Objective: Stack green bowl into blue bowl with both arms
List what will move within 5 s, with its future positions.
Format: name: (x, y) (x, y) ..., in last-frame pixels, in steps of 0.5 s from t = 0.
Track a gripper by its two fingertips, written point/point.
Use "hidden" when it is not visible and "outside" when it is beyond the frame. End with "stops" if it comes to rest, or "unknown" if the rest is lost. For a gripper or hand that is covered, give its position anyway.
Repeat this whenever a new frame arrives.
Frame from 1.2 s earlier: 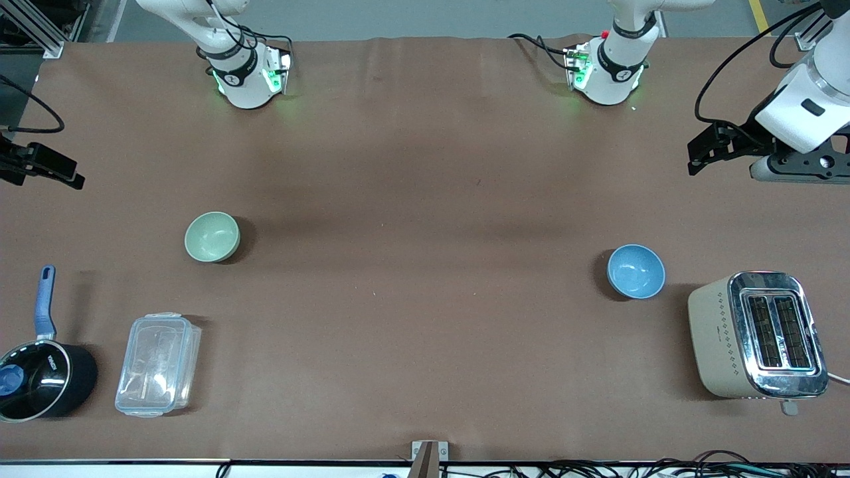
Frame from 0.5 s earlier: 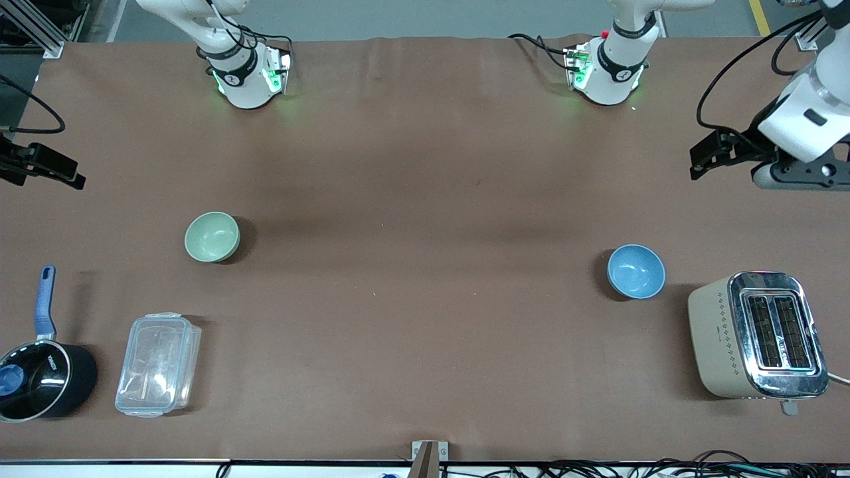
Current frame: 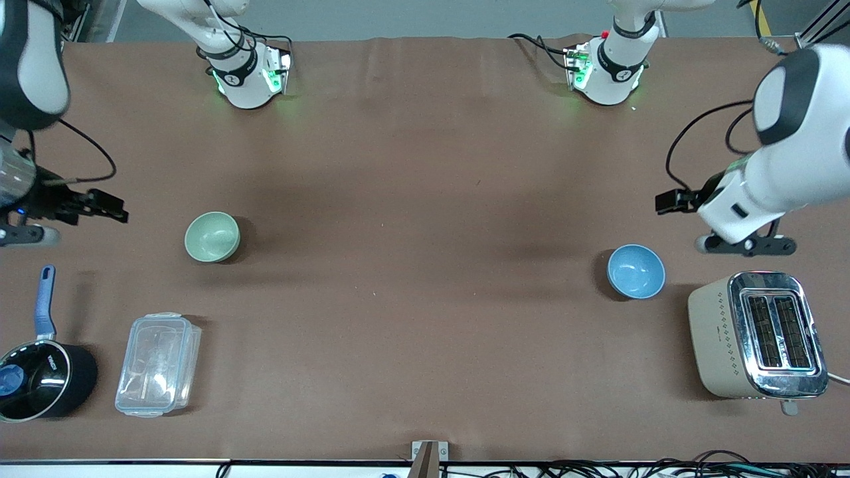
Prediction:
green bowl: (212, 236) (212, 236) (212, 236) (212, 236) (213, 234) (204, 229) (195, 225) (210, 225) (258, 230) (313, 234) (363, 230)
blue bowl: (636, 271) (636, 271) (636, 271) (636, 271) (636, 271) (630, 276) (586, 273) (491, 250) (426, 236) (414, 239) (414, 239)
robot's left gripper: (660, 211)/(708, 212) (657, 250)/(698, 249) (643, 257)/(677, 256) (641, 263)/(670, 262) (647, 269)/(671, 268) (656, 272)/(658, 272) (624, 278)/(626, 278) (513, 247)/(515, 247) (439, 232)/(441, 232) (427, 241)/(448, 240) (502, 276)/(543, 269)
robot's right gripper: (79, 221)/(125, 219) (146, 235)/(182, 232) (181, 239)/(213, 236) (190, 241)/(207, 239) (193, 240)/(197, 239) (175, 233)/(178, 233) (174, 231)/(177, 231) (185, 231)/(187, 230) (236, 238)/(238, 237) (294, 240)/(297, 240) (349, 236)/(351, 236)

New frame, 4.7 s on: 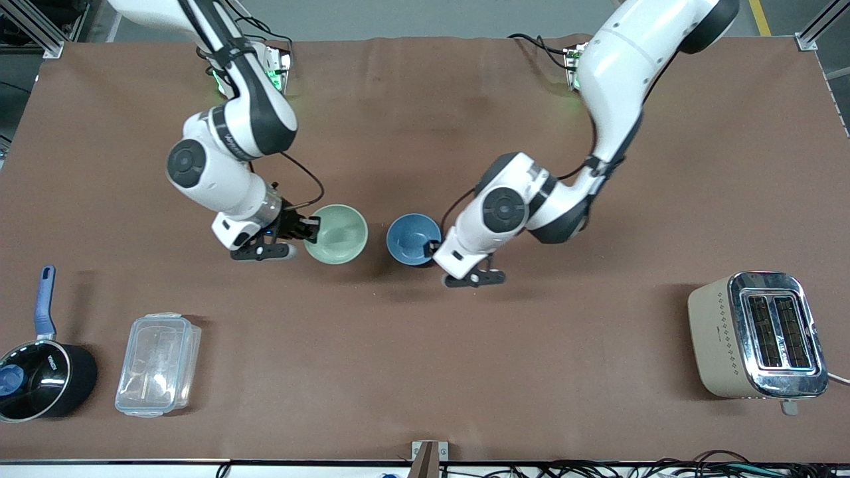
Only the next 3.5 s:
green bowl: (336, 234) (386, 227) (413, 225) (414, 229) (414, 234) stops
robot's left gripper: (436, 256)/(469, 253) (567, 269)/(614, 263) (677, 225)/(732, 215) (683, 191)/(739, 181) (703, 182)/(760, 179) (719, 161)/(775, 158) (710, 157)/(766, 156) (698, 153)/(754, 150)
robot's right gripper: (314, 240)/(316, 239) (373, 230)/(375, 230) (390, 228)/(392, 228) (391, 231)/(394, 231) (386, 232)/(398, 232) (347, 237)/(384, 239) (194, 225)/(239, 232) (93, 192)/(141, 200)

